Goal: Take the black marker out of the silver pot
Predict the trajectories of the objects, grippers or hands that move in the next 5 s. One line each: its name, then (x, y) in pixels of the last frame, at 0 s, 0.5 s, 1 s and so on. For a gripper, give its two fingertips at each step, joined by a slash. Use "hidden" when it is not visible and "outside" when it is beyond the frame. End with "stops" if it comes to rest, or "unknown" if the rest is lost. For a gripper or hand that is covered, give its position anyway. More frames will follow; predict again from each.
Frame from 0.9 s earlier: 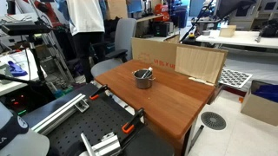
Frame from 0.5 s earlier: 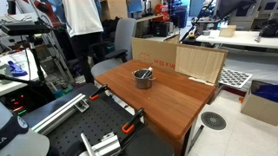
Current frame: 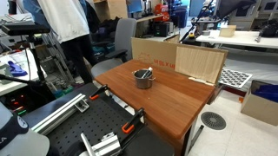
gripper: outside (113, 5)/(95, 1) (118, 33)/(105, 24) (126, 49)/(116, 39) (136, 56)/(128, 46) (143, 65)/(136, 56) (147, 71)/(141, 63) (148, 73)/(142, 66) (148, 74)/(144, 69) (147, 73)/(146, 71) (148, 75)/(144, 70)

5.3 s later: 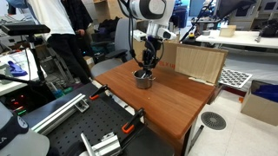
black and white marker: (146, 75) (145, 74) (141, 63) (128, 57) (120, 63) (121, 71) (124, 74) (125, 75) (125, 76) stops
gripper: (148, 74)/(145, 70) (147, 73)/(146, 71) (148, 62)/(147, 60) (132, 48)/(130, 47) (123, 60)/(122, 58) (126, 67)/(125, 66) (128, 73)/(127, 71) (130, 74)/(129, 71) (132, 72)/(129, 66) (130, 59)/(124, 53) (128, 53)/(121, 47)

